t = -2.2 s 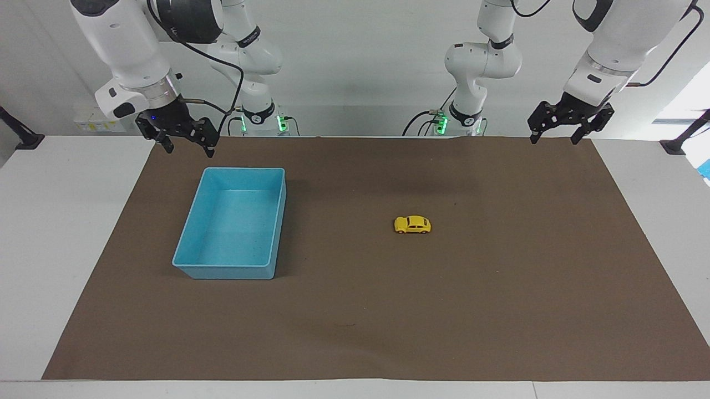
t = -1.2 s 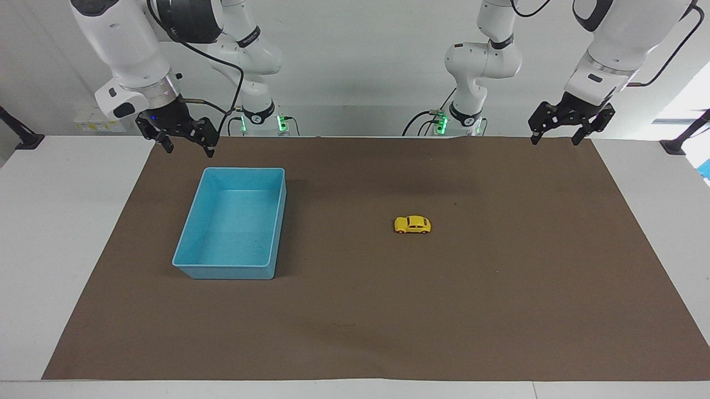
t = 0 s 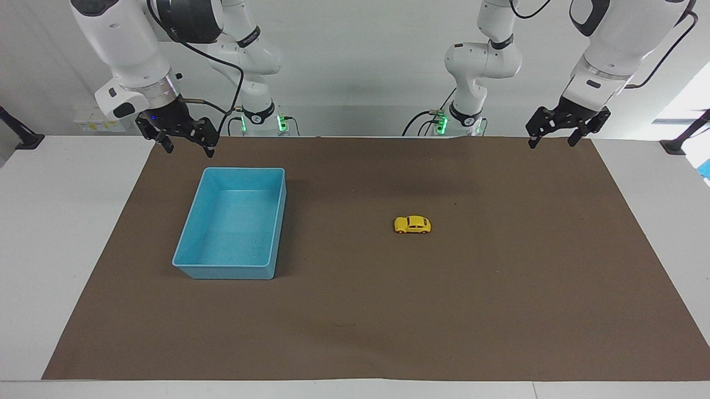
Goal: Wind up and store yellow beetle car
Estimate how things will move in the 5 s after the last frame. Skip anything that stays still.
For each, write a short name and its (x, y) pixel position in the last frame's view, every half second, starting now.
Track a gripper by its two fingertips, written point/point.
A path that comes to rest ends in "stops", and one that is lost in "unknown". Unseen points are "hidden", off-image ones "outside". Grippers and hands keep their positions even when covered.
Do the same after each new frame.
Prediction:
yellow beetle toy car: (413, 225) (413, 225) (413, 225) (413, 225) (413, 225) (416, 226) (422, 227) (441, 227) (447, 226) (424, 227) (352, 232)
robot's left gripper: (534, 145)/(571, 143) (506, 179)/(524, 160) (481, 199)/(476, 172) (443, 224)/(431, 199) (423, 233)/(412, 209) (414, 232)/(409, 221) (423, 232)/(418, 221) (444, 231)/(439, 220) (452, 231)/(447, 220) (458, 231)/(448, 205) (466, 231)/(455, 204)

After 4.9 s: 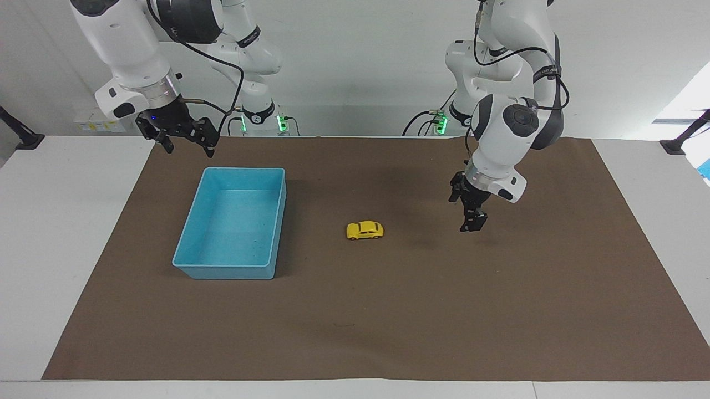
yellow beetle toy car: (365, 231) (304, 236) stops
robot's left gripper: (464, 230)/(453, 203) (485, 235)/(473, 207) (489, 233)/(485, 207) (488, 219)/(500, 198) (489, 203)/(512, 189) (514, 196)/(543, 188) (549, 188)/(581, 188) (578, 157)/(616, 160) (554, 142)/(595, 146) (539, 141)/(580, 144) (533, 144)/(572, 144)
robot's right gripper: (172, 150)/(210, 154) (172, 150)/(210, 154) (171, 150)/(209, 154) (173, 152)/(211, 156) (196, 161)/(231, 170) (221, 168)/(250, 184) (255, 173)/(273, 197) (287, 189)/(291, 217) (301, 208)/(298, 235) (305, 221)/(301, 247) (304, 227)/(302, 244)

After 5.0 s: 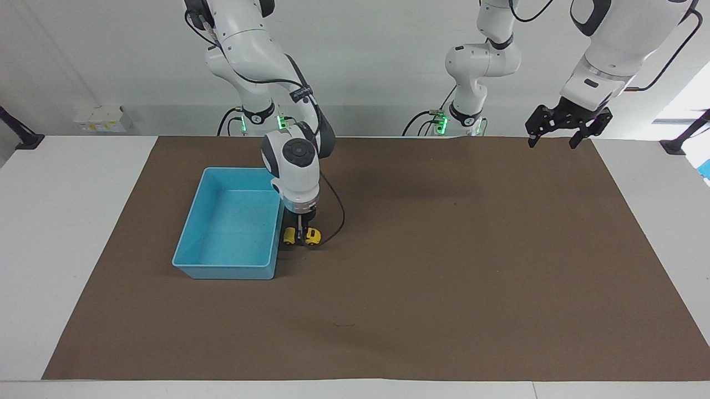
yellow beetle toy car: (302, 236) (306, 231) (298, 221) (283, 213) (262, 217) (239, 220) stops
robot's right gripper: (303, 228)/(301, 244) (307, 226)/(306, 239) (298, 215)/(301, 227) (281, 206)/(290, 217) (264, 209)/(277, 217) (233, 213)/(248, 217) (225, 221)/(240, 221) (232, 223)/(245, 223) (222, 221)/(251, 221) (199, 211)/(232, 213) (177, 189)/(212, 196)

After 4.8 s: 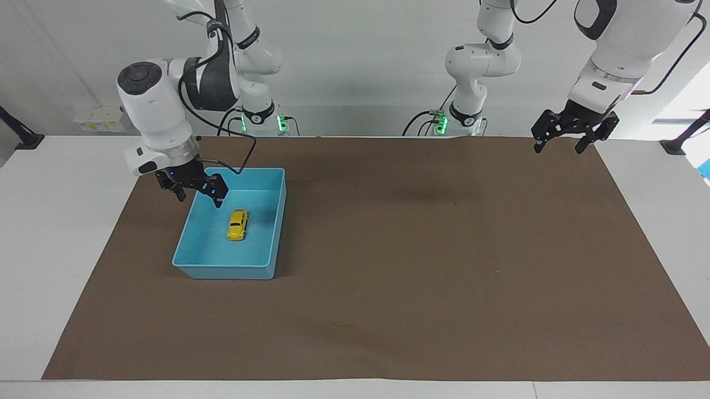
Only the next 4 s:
robot's right gripper: (184, 199)/(218, 205) (166, 165)/(202, 173) (157, 145)/(194, 154) (155, 144)/(192, 153) (156, 139)/(192, 148) (162, 140)/(199, 148) stops

